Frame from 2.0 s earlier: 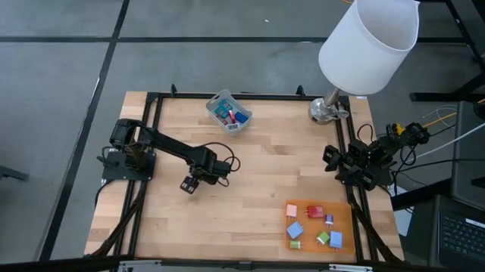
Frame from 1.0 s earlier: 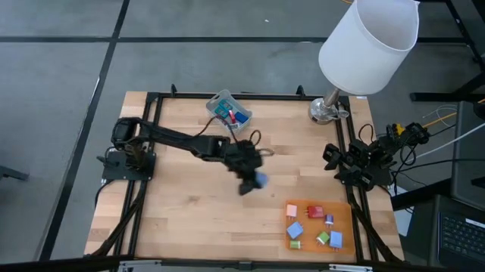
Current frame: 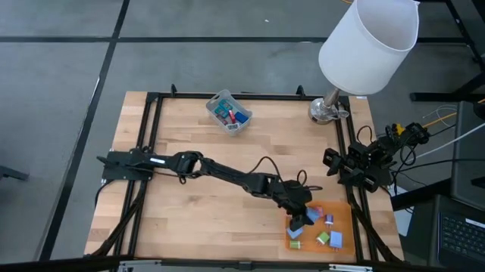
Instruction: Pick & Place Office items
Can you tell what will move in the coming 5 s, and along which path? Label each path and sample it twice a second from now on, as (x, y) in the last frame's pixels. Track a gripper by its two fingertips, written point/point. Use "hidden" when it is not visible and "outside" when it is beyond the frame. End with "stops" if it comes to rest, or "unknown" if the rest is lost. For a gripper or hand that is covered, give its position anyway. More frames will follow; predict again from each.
light blue box capacitor: (312, 214) (315, 218) (318, 221) stops
robot's left gripper: (313, 219)/(314, 224) (320, 211)/(322, 224) (334, 180)/(333, 187) (284, 102)/(254, 118) (129, 149)/(83, 157) (86, 149)/(41, 161) (115, 173)/(80, 187) (145, 182)/(117, 194) (148, 192)/(124, 202) (185, 178)/(168, 194) (183, 170)/(168, 187)
robot's right gripper: (338, 182)/(327, 175) (338, 182)/(327, 175) (357, 179)/(344, 172) (411, 177)/(393, 169) (454, 179)/(436, 173) (473, 184)/(459, 183) (384, 168)/(371, 158) (366, 155)/(358, 144) (372, 152)/(363, 140) (369, 151)/(360, 140) (390, 139)/(381, 127)

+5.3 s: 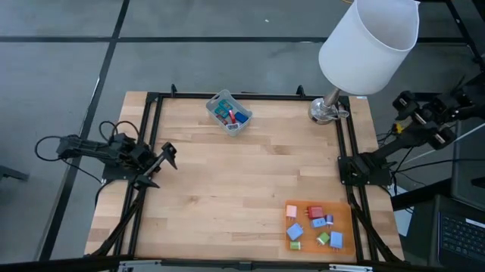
robot's left gripper: (177, 170)/(161, 187) (175, 171)/(158, 189) (173, 173)/(154, 190) (175, 176)/(157, 192) (183, 186)/(166, 200) (181, 190)/(162, 203) stops
robot's right gripper: (405, 130)/(395, 119) (370, 161)/(360, 150) (337, 180)/(328, 170) (323, 182)/(316, 172) (318, 194)/(311, 184) (314, 196)/(308, 187) stops

